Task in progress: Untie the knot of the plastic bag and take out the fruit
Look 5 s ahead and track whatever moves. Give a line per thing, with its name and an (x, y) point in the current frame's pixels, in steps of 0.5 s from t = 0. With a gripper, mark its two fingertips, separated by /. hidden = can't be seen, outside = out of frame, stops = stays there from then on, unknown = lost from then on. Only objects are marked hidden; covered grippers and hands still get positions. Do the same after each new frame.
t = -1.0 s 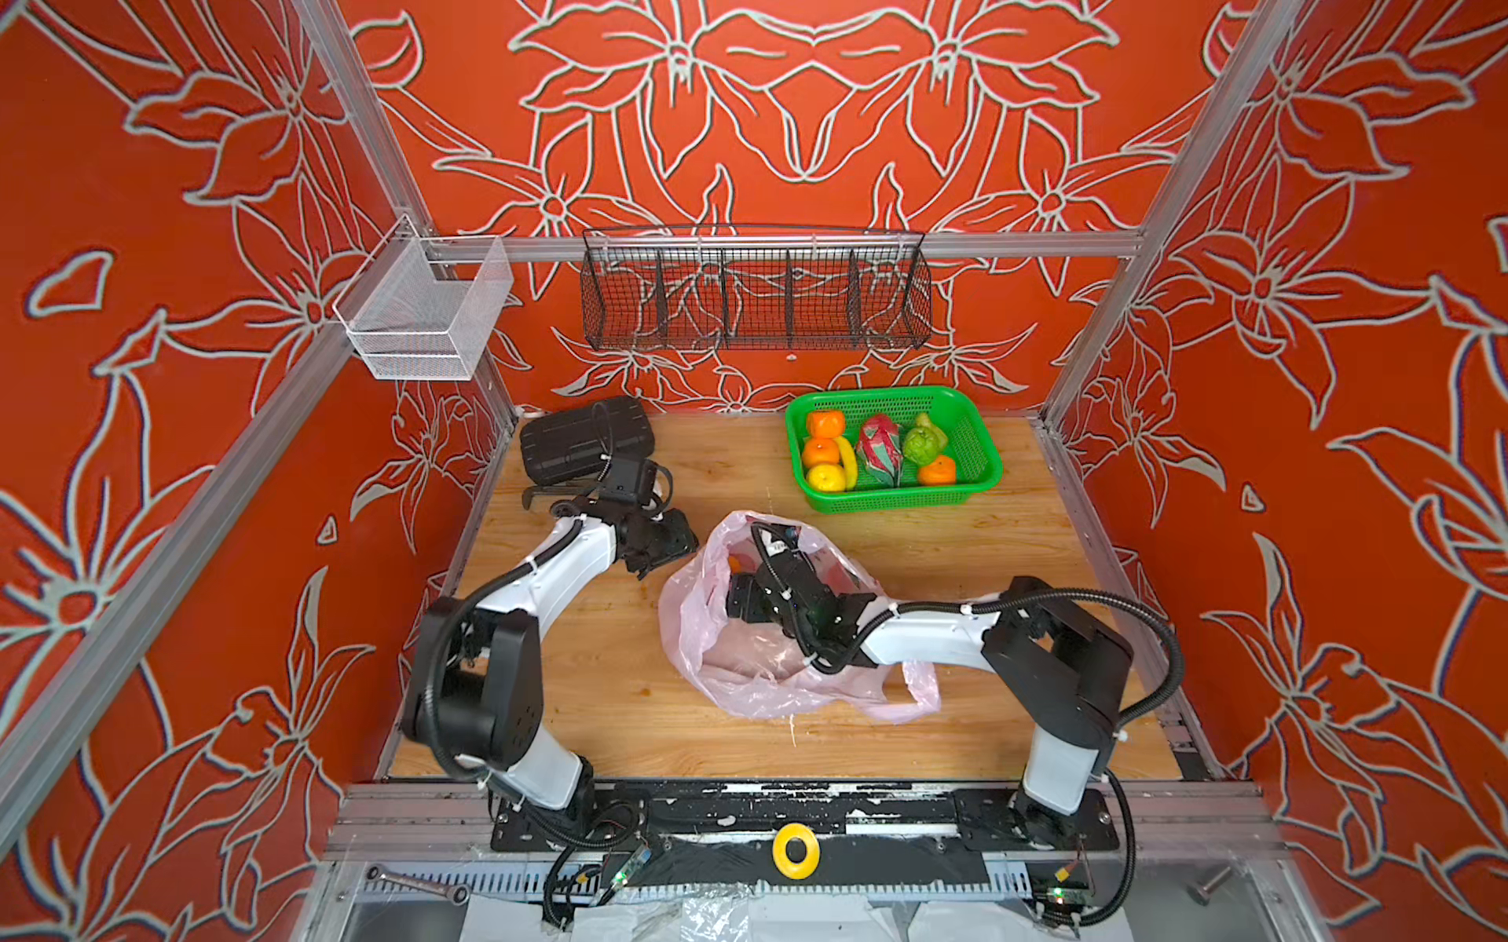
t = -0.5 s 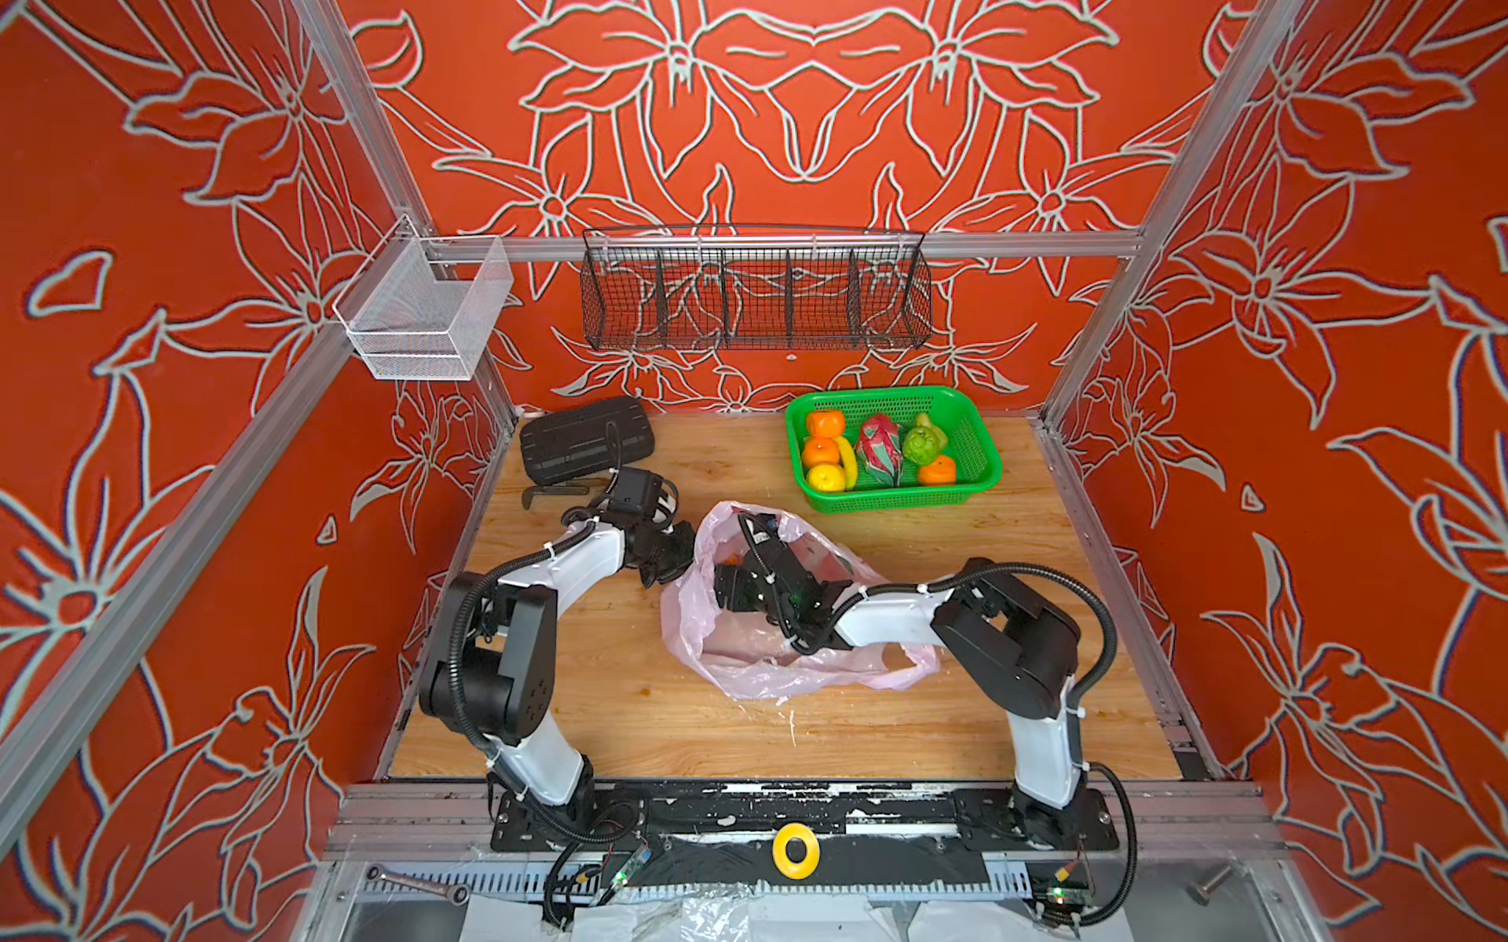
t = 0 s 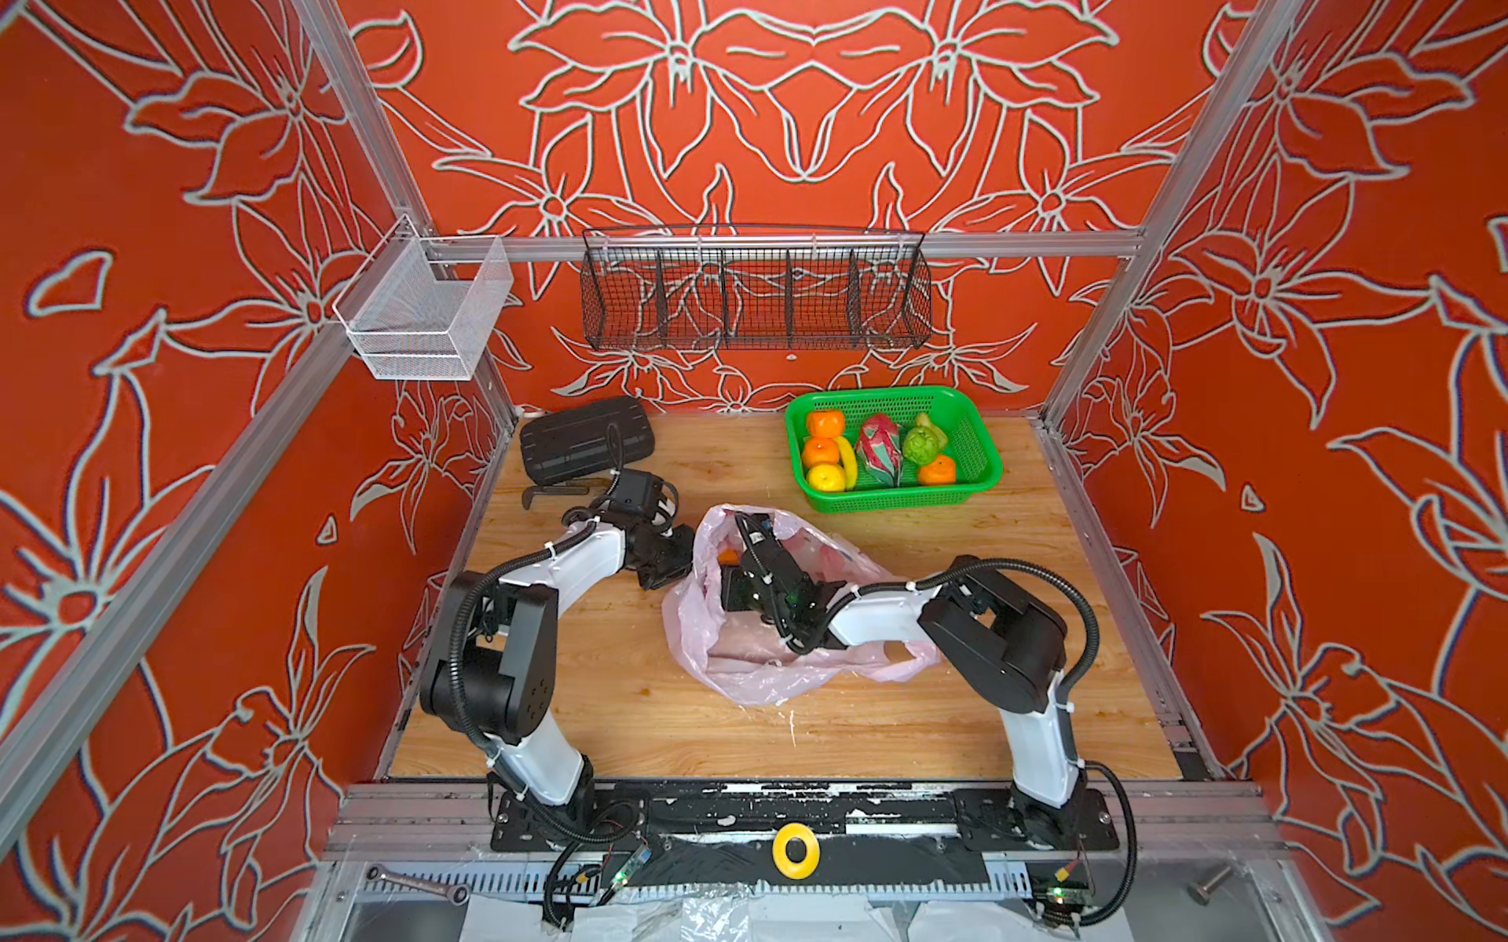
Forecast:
orange fruit: (733, 565) (735, 579) (752, 582) (801, 495) (895, 419) (966, 438) hidden (968, 464) stops
left gripper: (688, 570)/(695, 560) (686, 565)/(693, 556) (688, 565)/(695, 556) (694, 559)/(698, 544) (705, 544)/(700, 516) (700, 551)/(702, 520) (695, 565)/(695, 532) (678, 582)/(676, 550) (651, 597)/(650, 566) stops
right gripper: (721, 598)/(723, 568) (723, 596)/(749, 577) (740, 593)/(768, 572) (790, 509)/(820, 490) (881, 429)/(907, 412) (947, 440)/(968, 419) (945, 455)/(961, 431) (954, 479)/(969, 453) (963, 556)/(974, 527) (958, 579)/(967, 547) (950, 582)/(957, 549)

